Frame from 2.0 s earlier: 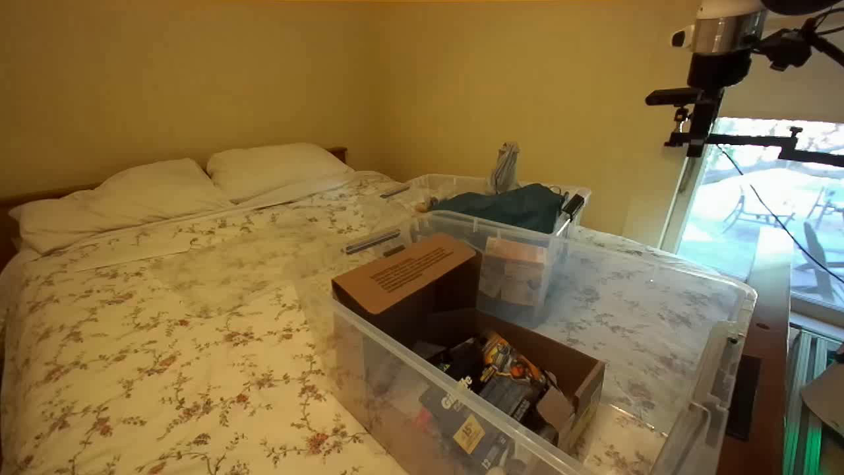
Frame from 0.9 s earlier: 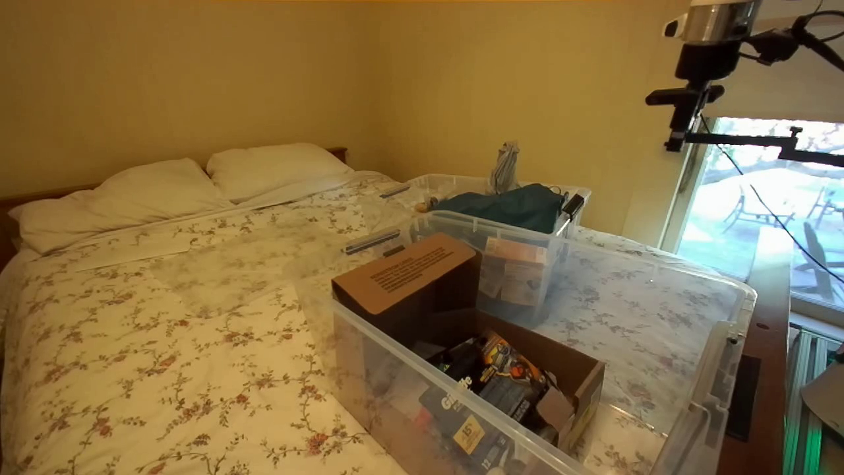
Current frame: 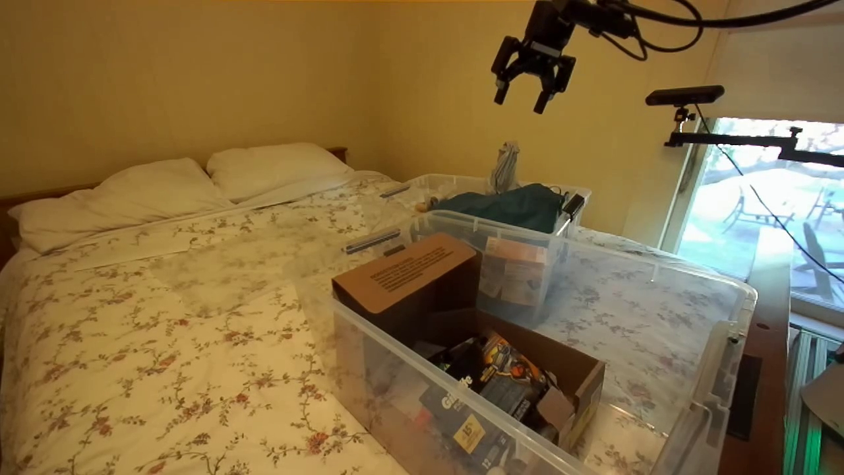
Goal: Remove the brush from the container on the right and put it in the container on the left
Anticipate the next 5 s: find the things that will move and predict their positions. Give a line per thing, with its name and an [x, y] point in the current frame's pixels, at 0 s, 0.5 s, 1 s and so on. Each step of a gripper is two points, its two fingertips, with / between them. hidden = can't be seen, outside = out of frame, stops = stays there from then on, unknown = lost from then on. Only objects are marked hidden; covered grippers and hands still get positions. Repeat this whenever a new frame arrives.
gripper: [536, 112]/[500, 104] [536, 114]/[496, 108] [504, 142]/[462, 139] [492, 165]/[457, 163] [489, 165]/[455, 163] [476, 177]/[445, 172] [461, 186]/[437, 177] [447, 183]/[426, 171] [425, 197]/[409, 180] [446, 199]/[432, 183] [450, 206]/[435, 192]

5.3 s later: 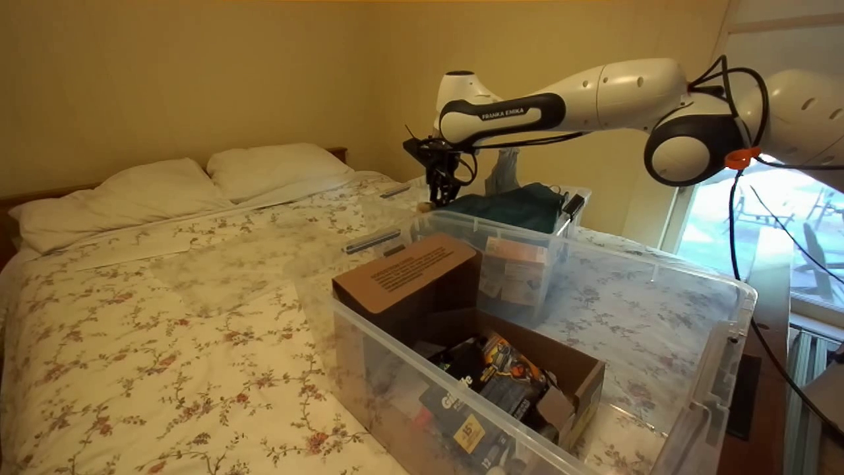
shaving brush with black handle: [430, 208] [430, 208] [430, 208] [430, 209] [432, 198] [434, 166] [438, 137] [441, 132] [442, 135] [435, 121] [450, 100]
gripper: [444, 208]/[435, 200] [443, 208]/[433, 198] [445, 211]/[432, 194] [440, 216]/[431, 204] [438, 209]/[432, 200] [441, 168]/[435, 160] [443, 144]/[436, 138] [445, 141]/[438, 137] [445, 143]/[438, 139] [441, 131]/[429, 126] [454, 111]/[441, 106]

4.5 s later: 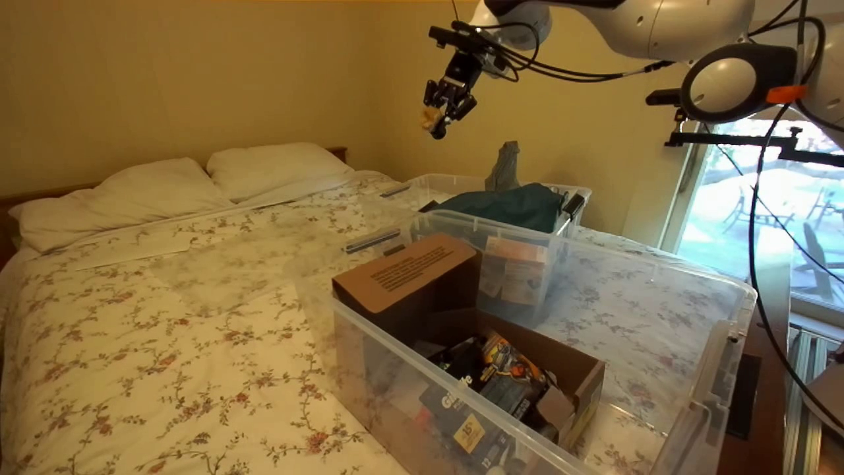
shaving brush with black handle: [434, 123] [449, 102] [452, 100] [455, 99] [476, 118] [530, 135] [546, 135] [569, 131] [579, 156] [517, 222] [504, 267]
gripper: [440, 133]/[428, 128] [454, 113]/[441, 107] [455, 104]/[441, 100] [461, 104]/[446, 101] [482, 133]/[464, 128] [539, 150]/[519, 145] [553, 150]/[533, 144] [562, 147]/[541, 139] [591, 173]/[566, 161] [513, 235]/[486, 225] [501, 270]/[479, 267]

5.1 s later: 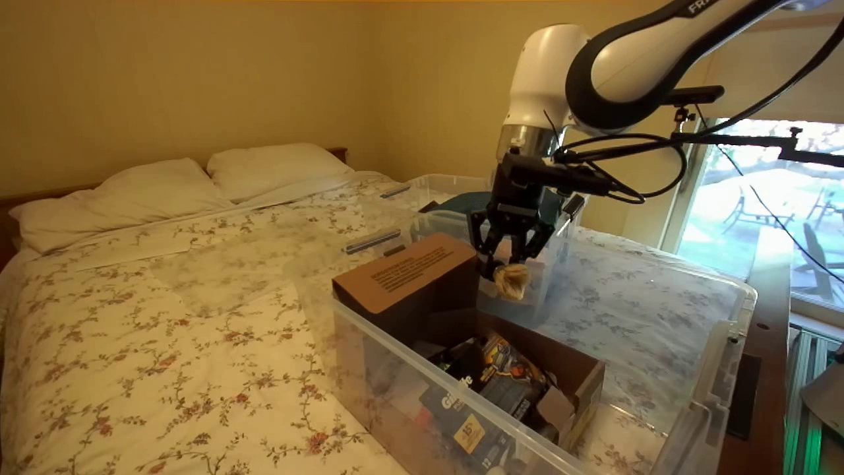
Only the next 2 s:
shaving brush with black handle: [505, 277] [525, 296] [514, 316] [489, 337] [463, 357]
gripper: [507, 279]/[486, 276] [540, 306]/[519, 306] [517, 305]/[497, 304] [512, 303]/[497, 305] [520, 289]/[490, 297]

